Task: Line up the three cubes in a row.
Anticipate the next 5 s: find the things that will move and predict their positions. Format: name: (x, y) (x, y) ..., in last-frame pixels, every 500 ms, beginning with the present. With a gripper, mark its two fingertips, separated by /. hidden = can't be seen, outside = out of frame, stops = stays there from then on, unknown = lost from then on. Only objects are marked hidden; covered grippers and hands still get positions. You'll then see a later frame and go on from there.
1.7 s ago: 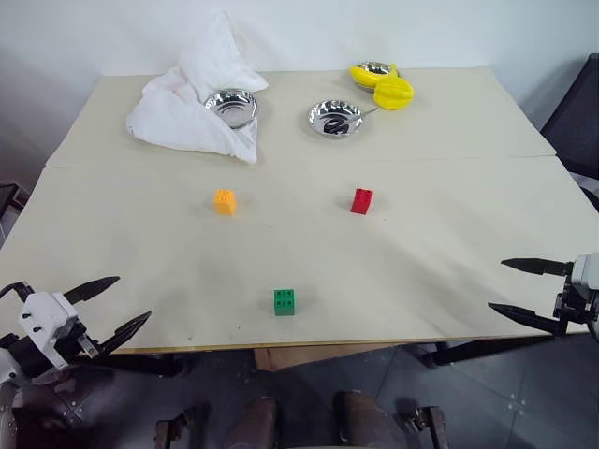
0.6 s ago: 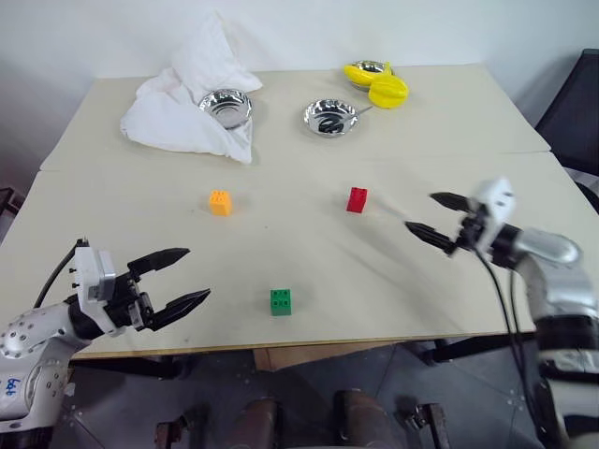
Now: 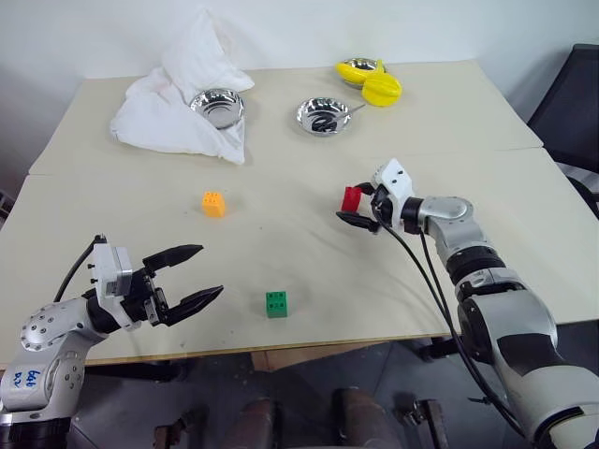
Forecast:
red cube: (351, 199) (364, 222) (376, 245) (383, 260) (387, 257) (390, 255) (396, 254) (401, 255) (403, 256) (406, 256) (408, 257)
green cube: (276, 304) (278, 304) (280, 303) (281, 303) (282, 303) (282, 304) (285, 303) (289, 301) (298, 289) (326, 259) (336, 256)
orange cube: (213, 205) (216, 204) (218, 203) (219, 203) (220, 203) (221, 202) (226, 201) (233, 200) (235, 199) (240, 198) (241, 197)
left gripper: (204, 247)/(224, 286) (217, 255)/(232, 297) (229, 263)/(241, 309) (230, 268)/(240, 314) (206, 271)/(220, 314) (183, 274)/(199, 314) (194, 279)/(208, 321) (258, 284)/(266, 326) (305, 277)/(311, 304) (329, 251)/(333, 272) (339, 248)/(342, 268)
right gripper: (354, 187)/(335, 213) (365, 209)/(353, 233) (376, 232)/(372, 254) (386, 246)/(387, 268) (411, 241)/(412, 272) (436, 237)/(437, 276) (456, 249)/(458, 297) (456, 274)/(460, 327) (454, 281)/(459, 334) (472, 289)/(473, 342) (474, 291)/(472, 344)

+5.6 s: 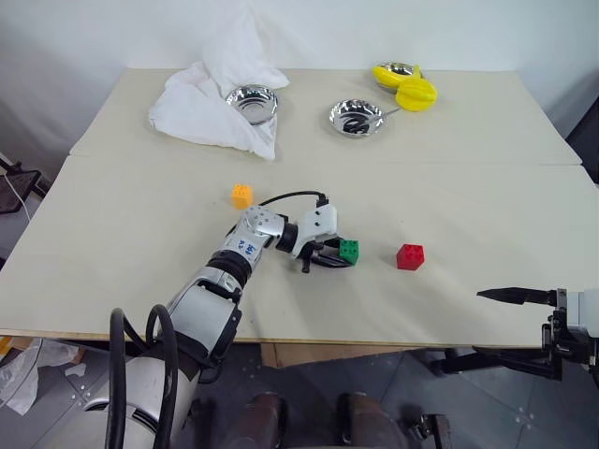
orange cube: (242, 196) (240, 196) (238, 197) (236, 198) (230, 200) (232, 200) (233, 200) (265, 236) (282, 256) (282, 252) (280, 247)
left gripper: (350, 244)/(353, 264) (343, 233)/(345, 266) (290, 224)/(302, 253) (226, 217)/(252, 236) (196, 200)/(230, 212) (212, 198)/(237, 209) (229, 195)/(243, 206) (266, 228)/(271, 246) (285, 246)/(286, 267) (286, 239)/(287, 265) (287, 230)/(287, 265)
right gripper: (476, 294)/(472, 347) (468, 288)/(463, 341) (459, 272)/(450, 323) (449, 255)/(437, 301) (436, 241)/(423, 286) (436, 246)/(422, 290) (436, 250)/(421, 294) (455, 265)/(441, 311) (465, 274)/(452, 322) (464, 272)/(450, 320) (462, 270)/(447, 318)

